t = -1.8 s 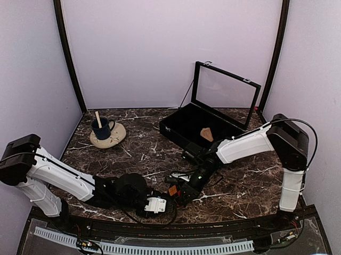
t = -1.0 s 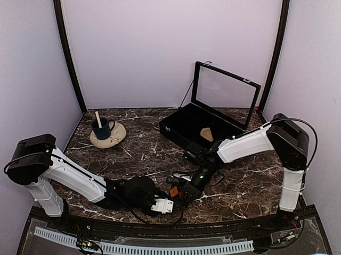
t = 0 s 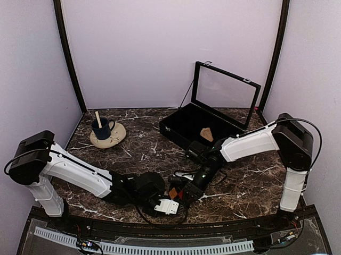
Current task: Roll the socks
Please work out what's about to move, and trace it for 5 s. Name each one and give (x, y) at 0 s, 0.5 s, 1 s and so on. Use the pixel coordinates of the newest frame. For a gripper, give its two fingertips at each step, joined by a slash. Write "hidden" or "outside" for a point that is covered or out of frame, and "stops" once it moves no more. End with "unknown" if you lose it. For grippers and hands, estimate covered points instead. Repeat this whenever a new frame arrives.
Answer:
black, red and orange argyle socks: (176, 196) (176, 195) (178, 200) (178, 201) (178, 202) (177, 204) (176, 205) (174, 206) (172, 207) stops
robot's left gripper: (171, 204)/(170, 207) (169, 204)/(168, 207) (171, 202)/(171, 204) (172, 205)/(172, 207) (172, 208)/(172, 210) (170, 212)/(170, 213) (169, 213)/(170, 214) (168, 212)/(168, 213) (166, 212)/(166, 213) (165, 211)/(165, 212) (160, 206)/(162, 209)
robot's right gripper: (182, 205)/(185, 202) (188, 198)/(192, 194) (195, 187)/(200, 182) (200, 181)/(205, 175) (199, 190)/(203, 182) (194, 201)/(197, 192) (187, 209)/(189, 199) (182, 215)/(183, 206) (180, 214)/(180, 208) (179, 212)/(179, 211) (176, 210)/(177, 209)

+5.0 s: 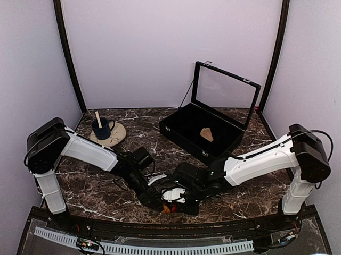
black, red and orange argyle socks: (170, 206) (170, 205) (170, 205) (170, 204) (169, 201) (168, 198) (170, 198) stops
robot's left gripper: (160, 206)/(162, 209) (158, 200)/(161, 204) (155, 198)/(159, 202) (150, 191)/(154, 194) (141, 185)/(146, 191) (147, 190)/(151, 202) (161, 196)/(162, 210) (165, 199)/(164, 212) (165, 198)/(164, 208) (166, 204)/(166, 206) (167, 205)/(167, 208)

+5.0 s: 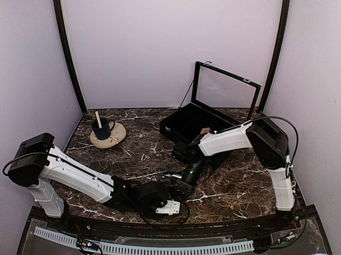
robot's left gripper: (167, 205)/(167, 208) (167, 207)/(166, 209) (167, 206)/(167, 208) (169, 203)/(168, 204) (166, 202)/(166, 203) (165, 203)/(165, 204) (163, 203)/(163, 203) (163, 203)/(163, 203) (162, 202)/(162, 204) (158, 195)/(158, 199) (153, 185)/(155, 192)
robot's right gripper: (176, 205)/(177, 204) (182, 198)/(184, 197) (188, 193)/(190, 192) (195, 182)/(198, 180) (192, 191)/(196, 185) (182, 201)/(185, 192) (174, 207)/(176, 196) (173, 206)/(174, 197) (173, 202)/(173, 200) stops

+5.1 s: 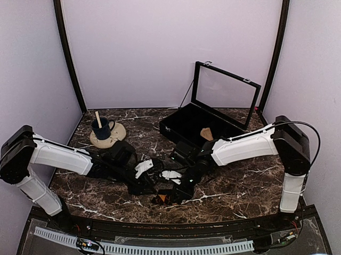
black, red and orange argyle socks: (166, 199) (165, 202) (165, 203) (168, 203) (169, 203) hidden hidden hidden hidden hidden (171, 206)
robot's left gripper: (154, 185)/(156, 193) (154, 188)/(156, 199) (148, 183)/(151, 195) (149, 182)/(153, 193) (161, 194)/(162, 208) (170, 199)/(170, 213) (173, 198)/(173, 211) (171, 198)/(171, 212) (168, 201)/(168, 214) (169, 204)/(168, 211) (170, 204)/(170, 206)

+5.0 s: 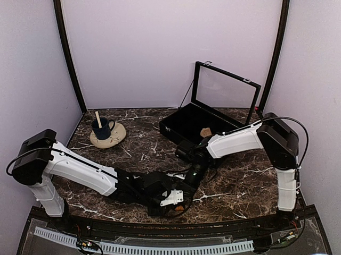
black, red and orange argyle socks: (171, 206) (167, 195) (167, 152) (176, 120) (182, 121) (183, 122) hidden hidden hidden hidden hidden
robot's left gripper: (170, 204)/(170, 206) (166, 197)/(167, 199) (163, 158)/(165, 160) (174, 119)/(176, 119) (180, 126)/(182, 127) (183, 127)/(184, 127) (180, 129)/(182, 128) (184, 131)/(186, 130) (184, 133)/(186, 133) stops
robot's right gripper: (177, 205)/(179, 202) (180, 184)/(183, 181) (194, 146)/(202, 143) (210, 135)/(219, 134) (211, 134)/(221, 133) (208, 141)/(218, 139) (207, 137)/(216, 135) (204, 128)/(213, 126) (209, 129)/(219, 127) stops

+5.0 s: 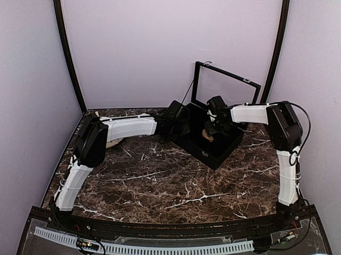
black, red and orange argyle socks: hidden hidden hidden hidden (179, 137) (179, 140) (180, 141) (181, 141) (178, 145) (174, 147) (171, 148)
black box with glass lid: (206, 126) (208, 127) (210, 133) (210, 138) (210, 142) (210, 144) (210, 144) (210, 144) (208, 145) (206, 145) (203, 146)
tan rolled socks: (208, 135) (208, 137) (206, 144) (203, 149) (201, 153) (200, 155) (200, 155) (200, 155) (198, 155) (196, 157) (194, 158)
robot's left gripper: (184, 134)/(185, 133) (183, 134)/(185, 134) (179, 138)/(180, 138) (177, 141)/(179, 141) (176, 144)/(178, 144) (174, 147)/(176, 147) (175, 150)/(176, 150) (174, 150)/(177, 151) (172, 149)/(184, 151) (169, 149)/(181, 150) (165, 148)/(178, 148)
robot's right gripper: (209, 131)/(221, 128) (211, 134)/(212, 134) (209, 142)/(210, 142) (207, 147)/(208, 147) (206, 151)/(206, 151) (205, 154)/(205, 154) (205, 154)/(205, 154) (205, 154)/(205, 153) (204, 154)/(204, 154) (201, 155)/(202, 155) (200, 155)/(200, 155)

